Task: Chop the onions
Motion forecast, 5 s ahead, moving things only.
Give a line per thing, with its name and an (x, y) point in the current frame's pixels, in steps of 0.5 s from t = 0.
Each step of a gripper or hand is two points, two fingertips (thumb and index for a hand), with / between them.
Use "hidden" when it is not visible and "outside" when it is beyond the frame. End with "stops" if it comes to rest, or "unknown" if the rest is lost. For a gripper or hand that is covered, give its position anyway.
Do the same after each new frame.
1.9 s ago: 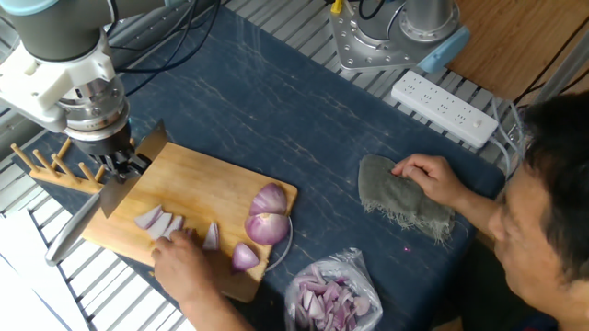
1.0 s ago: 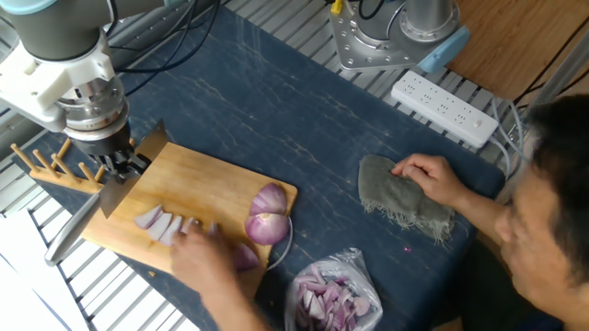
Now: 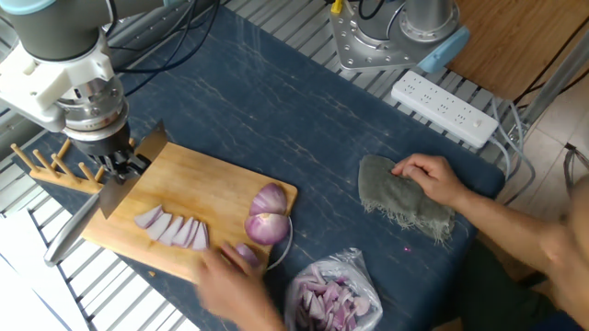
steel cleaver: (114, 188) (116, 189) (122, 195) (127, 200) stops
hand on the left: (247, 259)/(224, 244) outside (269, 328)/(256, 324) (270, 326)/(259, 322) stops
gripper: (124, 180)/(124, 180) (125, 180)/(125, 180) (135, 188)/(135, 188) (141, 197)/(141, 197) (139, 202)/(138, 202) stops

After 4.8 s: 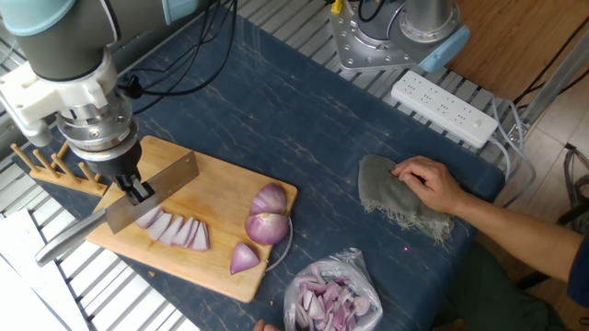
hand on the left: (271, 325)/(262, 320) (271, 325)/(262, 320) outside outside outside outside (479, 244)/(453, 241) (438, 210)/(423, 203) (422, 199)/(410, 190) (420, 203)/(408, 194) (420, 204)/(408, 195)
hand on the right: (402, 176)/(393, 173) (402, 176)/(393, 173) (403, 175)/(393, 173) (403, 175)/(393, 173) (404, 175)/(393, 173) (406, 173)/(393, 173) (410, 169)/(394, 172) (414, 164)/(397, 171) stops
gripper: (139, 202)/(138, 202) (141, 202)/(141, 202) (142, 201)/(141, 201) (142, 197)/(142, 197) (141, 196)/(141, 195) (140, 199)/(139, 199) (140, 203)/(140, 202) (140, 205)/(140, 204) (139, 207)/(139, 207) (139, 210)/(139, 210) (136, 216)/(136, 216)

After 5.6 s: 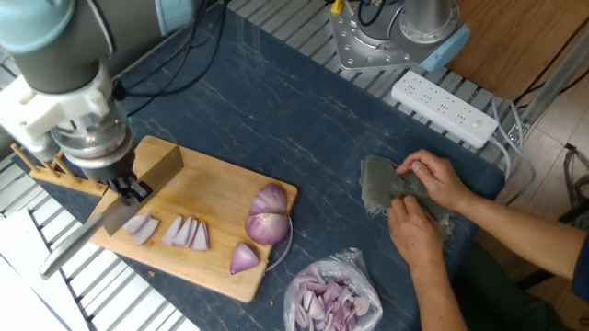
steel cleaver: (121, 204) (123, 202) (121, 206) (124, 208) (133, 207) (138, 207) (142, 206) (144, 206) (142, 208) (134, 211) (132, 217)
gripper: (132, 205)/(132, 204) (134, 195)/(133, 195) (134, 203)/(133, 203) (135, 208)/(135, 208) (146, 202)/(145, 202) (152, 199)/(151, 198) (155, 200)/(154, 199) (156, 200)/(155, 199) (153, 202)/(153, 202) (145, 207)/(145, 206) (142, 215)/(141, 214)

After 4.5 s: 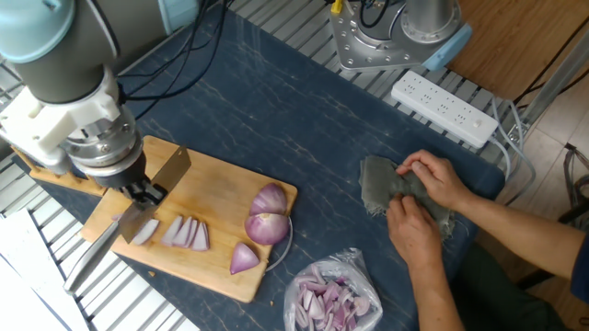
steel cleaver: (134, 211) (132, 217) (130, 221) (128, 222) (128, 224) (128, 225) (139, 218) (141, 211) (147, 212) (149, 220) (152, 230)
gripper: (145, 206)/(145, 206) (142, 214)/(141, 214) (140, 218)/(139, 218) (138, 220)/(138, 219) (138, 224)/(138, 224) (140, 224)/(140, 224) (148, 216)/(148, 216) (152, 201)/(151, 201) (158, 201)/(157, 201) (159, 213)/(159, 213) (163, 223)/(162, 223)

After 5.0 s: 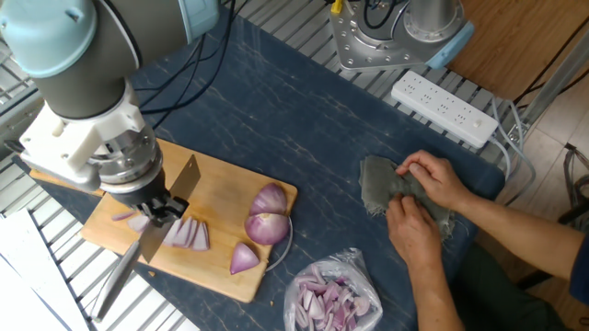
steel cleaver: (152, 230) (150, 234) (149, 238) (148, 240) (149, 242) (149, 243) (150, 239) (156, 219) (160, 221) (164, 234) (163, 238)
onion slice: (171, 230) (172, 231) (172, 231) (172, 232) (173, 232) (173, 233) (176, 223) (188, 186) (188, 186) hidden hidden
gripper: (162, 222)/(162, 222) (160, 228)/(160, 228) (158, 231)/(158, 231) (159, 234)/(158, 233) (158, 235)/(158, 235) (160, 236)/(159, 236) (163, 228)/(162, 227) (161, 211)/(161, 211) (168, 212)/(168, 211) (172, 225)/(172, 225) (171, 235)/(170, 235)

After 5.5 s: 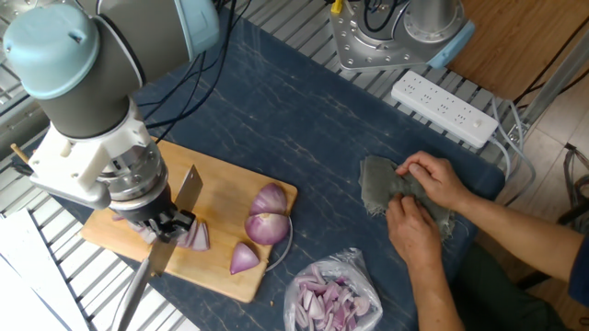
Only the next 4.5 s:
steel cleaver: (161, 244) (162, 244) (163, 244) (158, 240) (154, 236) (154, 240) (157, 245) (156, 236) (161, 234) (169, 233)
gripper: (170, 238)/(169, 238) (170, 238)/(170, 238) (172, 237)/(171, 237) (171, 234)/(170, 234) (161, 228)/(160, 228) (163, 233)/(162, 233) (165, 237)/(165, 237) (164, 231)/(163, 231) (172, 223)/(172, 223) (176, 227)/(176, 227)

